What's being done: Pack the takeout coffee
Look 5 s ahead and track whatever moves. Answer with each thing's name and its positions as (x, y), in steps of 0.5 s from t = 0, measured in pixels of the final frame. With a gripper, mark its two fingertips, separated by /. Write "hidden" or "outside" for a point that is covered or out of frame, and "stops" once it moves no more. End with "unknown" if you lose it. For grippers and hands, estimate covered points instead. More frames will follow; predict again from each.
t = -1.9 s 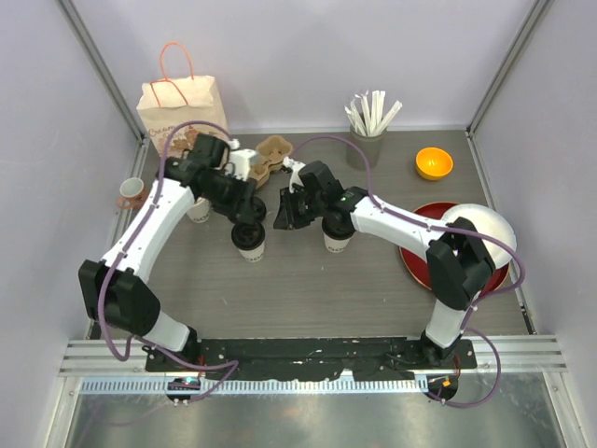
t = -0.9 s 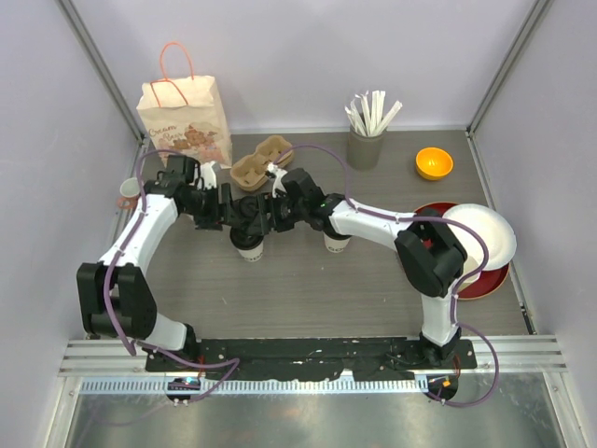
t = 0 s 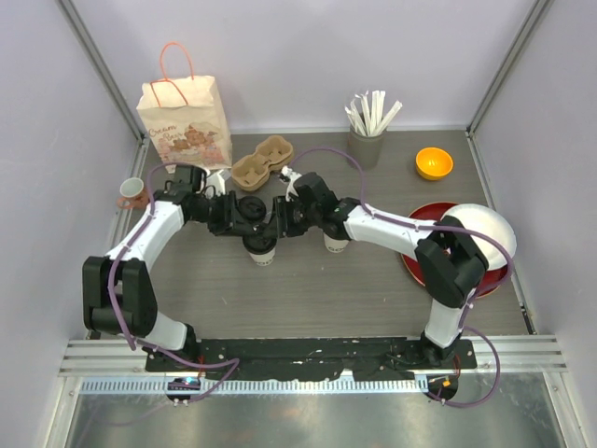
white coffee cup with black lid: (260, 245) (275, 252) (275, 252) (277, 253) (278, 254) (279, 253) (278, 249) (278, 245) (279, 242) stops
robot's left gripper: (244, 233)/(252, 231) (250, 236)/(263, 232) (252, 236)/(261, 232) (262, 239)/(263, 238) (264, 241)/(265, 241) (264, 240)/(265, 240) (263, 222)/(263, 222) (256, 215)/(262, 215) (252, 226)/(260, 226) (253, 229)/(260, 228) (253, 246)/(261, 243)
robot's right gripper: (265, 236)/(274, 234) (282, 245)/(291, 245) (282, 245)/(291, 244) (283, 245)/(292, 245) (285, 247)/(294, 246) (285, 246)/(295, 246) (283, 245)/(293, 245) (287, 236)/(297, 238) (285, 231)/(303, 236) (281, 224)/(306, 229) (283, 201)/(294, 202)

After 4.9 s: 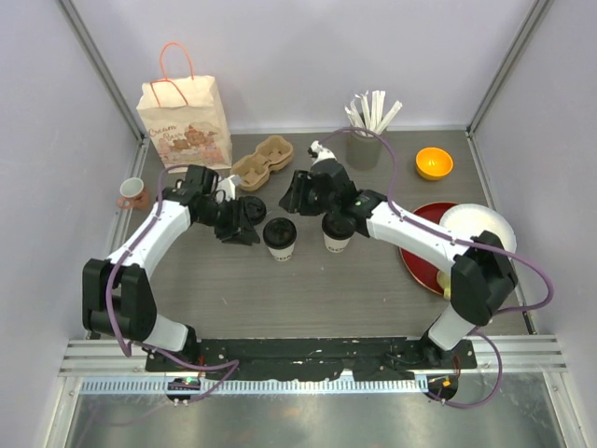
white coffee cup with black lid: (280, 239) (281, 242) (285, 250) (284, 251) (283, 252) (281, 253) (277, 252) (269, 248) (265, 245) stops
robot's left gripper: (252, 242)/(259, 240) (260, 247)/(266, 244) (261, 231)/(267, 229) (255, 230)/(270, 226) (261, 251)/(274, 247) (262, 251)/(274, 247) (262, 220)/(271, 222) (265, 233)/(273, 245) (269, 236)/(274, 245) stops
robot's right gripper: (282, 203)/(293, 204) (284, 216)/(291, 216) (293, 227)/(299, 228) (288, 224)/(309, 226) (290, 240)/(298, 241) (290, 240)/(297, 241) (285, 238)/(293, 239) (276, 233)/(284, 235) (272, 231)/(280, 233) (274, 226)/(286, 229) (285, 232)/(292, 236)

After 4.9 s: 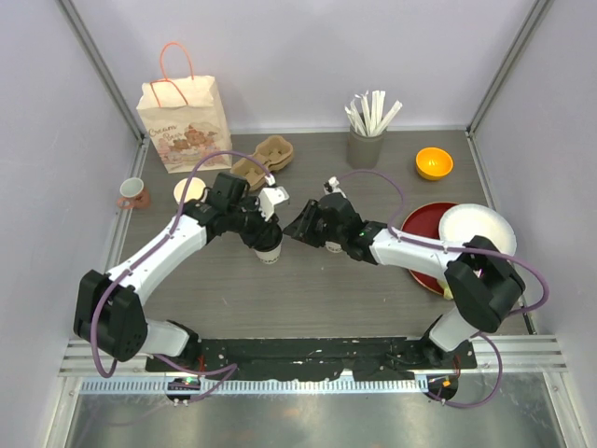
white coffee cup with black lid: (267, 243) (266, 240) (261, 235) (258, 235) (257, 233) (259, 230) (260, 228) (260, 228) (256, 229) stops
robot's left gripper: (270, 236)/(274, 242) (270, 234)/(274, 240) (264, 228)/(271, 237) (251, 219)/(264, 226) (231, 231)/(254, 231) (234, 227)/(255, 225) (233, 225)/(254, 222) (235, 223)/(255, 214) (243, 230)/(258, 221) (243, 231)/(254, 222) (231, 229)/(244, 213)
robot's right gripper: (285, 231)/(293, 235) (279, 232)/(284, 235) (276, 231)/(276, 231) (272, 232)/(272, 232) (270, 231)/(270, 231) (269, 230)/(274, 232) (265, 231)/(284, 238) (260, 216)/(279, 224) (263, 217)/(271, 222) stops

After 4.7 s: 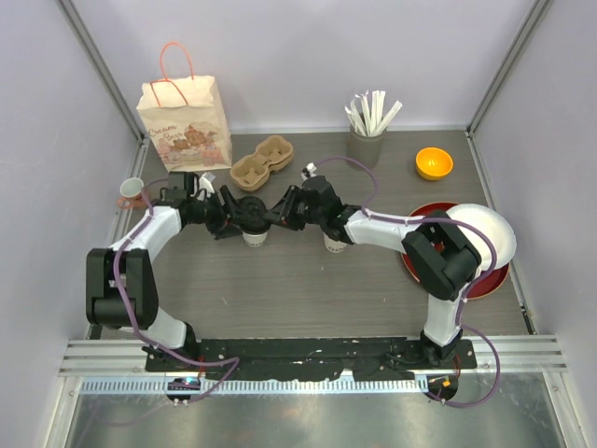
white coffee cup with black lid: (254, 226) (253, 233) (254, 235) hidden hidden (254, 231) (253, 232) (253, 235) (262, 236) (266, 236) (268, 237)
robot's left gripper: (241, 231)/(253, 219) (231, 232)/(243, 215) (230, 232)/(243, 215) (230, 226)/(243, 210) (229, 218)/(241, 203) (222, 221)/(229, 207) (222, 244)/(229, 230) (230, 247)/(237, 233) (238, 244)/(243, 231) (246, 242)/(249, 233) (252, 239)/(253, 236)
robot's right gripper: (265, 219)/(270, 222) (262, 222)/(268, 225) (263, 228)/(278, 233) (263, 219)/(286, 220) (240, 263)/(249, 241) (244, 247)/(251, 221) (242, 192)/(260, 181) (244, 220)/(259, 215) (261, 222)/(273, 220) (263, 222)/(276, 221) (267, 223)/(279, 223)

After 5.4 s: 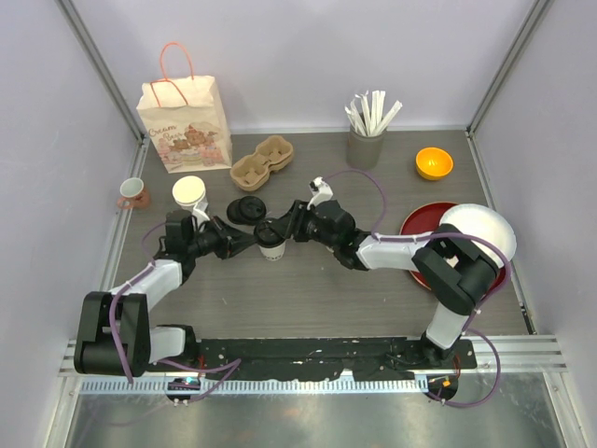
robot's left gripper: (255, 240)/(255, 239) (253, 229)/(254, 229) (253, 227)/(256, 225) (247, 227)/(253, 220) (249, 253)/(254, 245) (256, 245)/(256, 245) (257, 247)/(257, 246) (256, 234)/(256, 234) (251, 225)/(256, 221) (251, 234)/(255, 228) (252, 240)/(256, 234)
robot's right gripper: (272, 226)/(282, 226) (271, 229)/(285, 229) (269, 234)/(283, 233) (274, 233)/(286, 233) (271, 235)/(284, 235) (277, 235)/(288, 236) (280, 237)/(290, 238) (281, 235)/(290, 236) (280, 228)/(288, 230) stops

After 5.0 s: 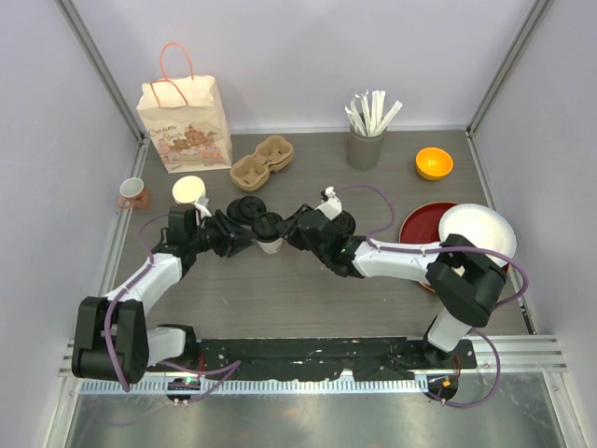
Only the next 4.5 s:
robot's left gripper: (252, 241)/(256, 234) (254, 233)/(254, 233) (253, 237)/(253, 237) (252, 235)/(254, 232) (246, 229)/(251, 222) (243, 201)/(250, 194) (232, 169)/(242, 166) (198, 138)/(214, 137) (174, 115)/(196, 124) (143, 96)/(159, 97)
robot's right gripper: (278, 226)/(284, 230) (277, 225)/(284, 229) (276, 226)/(282, 230) (278, 226)/(283, 230) (280, 227)/(290, 234) (271, 221)/(293, 230) (267, 202)/(292, 203) (292, 179)/(318, 175) (301, 184)/(327, 178) (295, 189)/(320, 183)

